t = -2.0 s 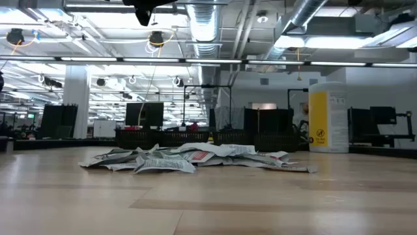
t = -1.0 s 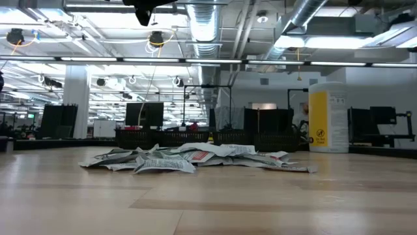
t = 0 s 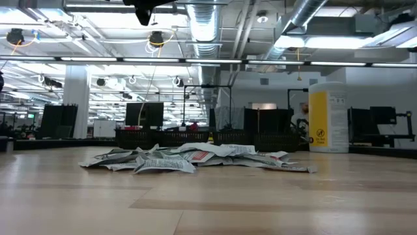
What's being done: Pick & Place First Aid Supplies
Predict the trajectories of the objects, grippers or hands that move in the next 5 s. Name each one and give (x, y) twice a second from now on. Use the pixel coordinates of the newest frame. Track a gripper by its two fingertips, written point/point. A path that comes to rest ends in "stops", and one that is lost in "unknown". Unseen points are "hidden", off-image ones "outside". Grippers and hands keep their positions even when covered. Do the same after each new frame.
small white packet: hidden hidden hidden hidden hidden hidden hidden hidden hidden (233, 135) (248, 111)
robot's left gripper: outside outside (154, 68)/(154, 67) (142, 89)/(142, 88) (135, 94)/(135, 93) stops
robot's right gripper: outside outside (296, 46)/(296, 46) (265, 84)/(265, 84) (236, 112)/(236, 112) (214, 132)/(214, 131) (219, 151)/(219, 149) (228, 158)/(227, 156) (234, 160)/(234, 160) (233, 128)/(233, 128) (252, 98)/(252, 98)

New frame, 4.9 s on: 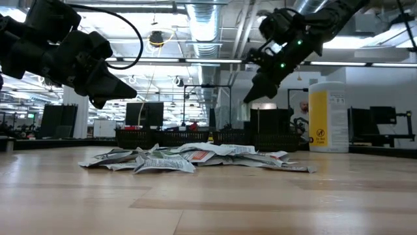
small white packet: (244, 112) (265, 109) (274, 117) hidden hidden hidden hidden hidden hidden hidden hidden
long white printed packet: (237, 150) (237, 150) (237, 150) (237, 150) (237, 150) (237, 150) (237, 150) (237, 150) (238, 151) (237, 147) (232, 142)
robot's left gripper: (136, 93)/(135, 92) (136, 93)/(135, 92) (136, 93)/(135, 92) (136, 91)/(136, 90) (137, 88)/(136, 86) (139, 87)/(139, 86) (139, 86)/(139, 84) (145, 76)/(145, 74) (148, 72)/(148, 70) stops
robot's right gripper: (246, 101)/(246, 101) (271, 101)/(271, 101) (277, 108)/(278, 107) (257, 103)/(259, 104) (248, 94)/(245, 98) (255, 120)/(258, 125) (249, 125)/(255, 137) (236, 139)/(245, 149) (229, 139)/(236, 148) (234, 145)/(238, 150) (240, 152)/(240, 153)

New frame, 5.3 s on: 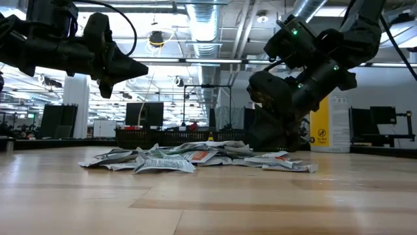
long white printed packet: (231, 146) (249, 126) (259, 106) (265, 119) (276, 133) hidden hidden hidden hidden hidden hidden
robot's left gripper: (148, 70)/(148, 69) (149, 66)/(149, 64) (150, 61)/(150, 59) (150, 61)/(150, 60) (149, 79)/(149, 79) (144, 93)/(144, 92) (142, 96)/(142, 95) (140, 111)/(140, 110) (148, 123)/(148, 123) (148, 133)/(147, 134) (142, 139)/(138, 139)
robot's right gripper: (240, 151)/(241, 151) (247, 109)/(247, 109) (263, 92)/(263, 92) (267, 108)/(267, 108) (263, 111)/(267, 111) (236, 102)/(238, 103) (229, 91)/(231, 92) (228, 89)/(230, 90) (231, 95)/(232, 96) (232, 97)/(233, 98) (233, 99)/(234, 99)

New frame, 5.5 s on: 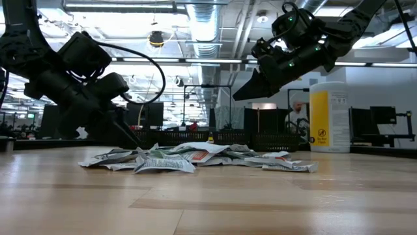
long white striped packet: (163, 150) (163, 150) (163, 150) (163, 150) (163, 150) (164, 146) (171, 124) (184, 84) (197, 69) (205, 71) (207, 69)
robot's left gripper: (139, 144)/(135, 146) (139, 150)/(134, 153) (142, 150)/(137, 153) (143, 149)/(138, 152) (144, 147)/(140, 151) (143, 149)/(143, 149) (148, 141)/(148, 141) (167, 88)/(167, 88) (183, 78)/(183, 78) (191, 78)/(191, 78) (192, 76)/(192, 76)
robot's right gripper: (233, 99)/(234, 99) (233, 98)/(234, 99) (233, 98)/(234, 99) (233, 98)/(234, 99) (233, 99)/(234, 99) (233, 99)/(234, 99) (233, 98)/(234, 99) (228, 88)/(229, 89) (221, 67)/(221, 70) (220, 64)/(221, 69) (219, 57)/(219, 62)

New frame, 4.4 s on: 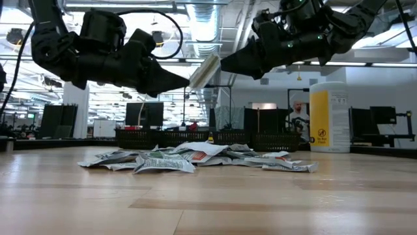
long white striped packet: (205, 72) (206, 69) (208, 67) (208, 67) (207, 69) (232, 101) (255, 117) hidden hidden hidden hidden
robot's left gripper: (190, 80)/(190, 80) (192, 76)/(192, 76) (192, 76)/(192, 76) (192, 76)/(192, 76) (192, 83)/(192, 82) (184, 94)/(185, 91) (181, 98)/(182, 96) (181, 98)/(182, 96) (181, 98)/(182, 96) (180, 100)/(181, 98) (184, 111)/(186, 110)
robot's right gripper: (220, 64)/(221, 69) (219, 59)/(220, 64) (219, 56)/(218, 60) (219, 59)/(219, 59) (219, 60)/(219, 60) (235, 91)/(235, 91) (262, 110)/(262, 110) (263, 112)/(266, 112) (261, 112)/(268, 112) (257, 107)/(263, 108) (248, 96)/(254, 97)

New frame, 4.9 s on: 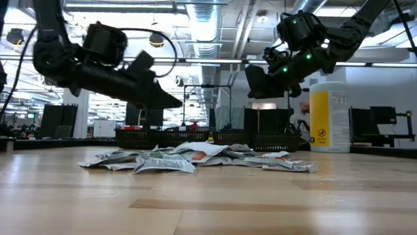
small white packet: hidden hidden hidden hidden hidden hidden hidden hidden (206, 115) (212, 105) (216, 96)
robot's left gripper: (182, 106)/(184, 105) (198, 145)/(201, 146) (200, 146)/(203, 147) (197, 146)/(201, 147) (199, 153)/(202, 154) (196, 160)/(197, 160) (197, 159)/(197, 159) (200, 124)/(200, 124) (206, 108)/(206, 107) (211, 95)/(212, 95) (216, 82)/(216, 82)
robot's right gripper: (249, 97)/(255, 98) (238, 92)/(242, 93) (238, 92)/(242, 93) (238, 92)/(242, 93) (238, 92)/(242, 93) (238, 93)/(242, 93) (238, 93)/(242, 93) (237, 93)/(241, 93) (229, 88)/(228, 87) stops

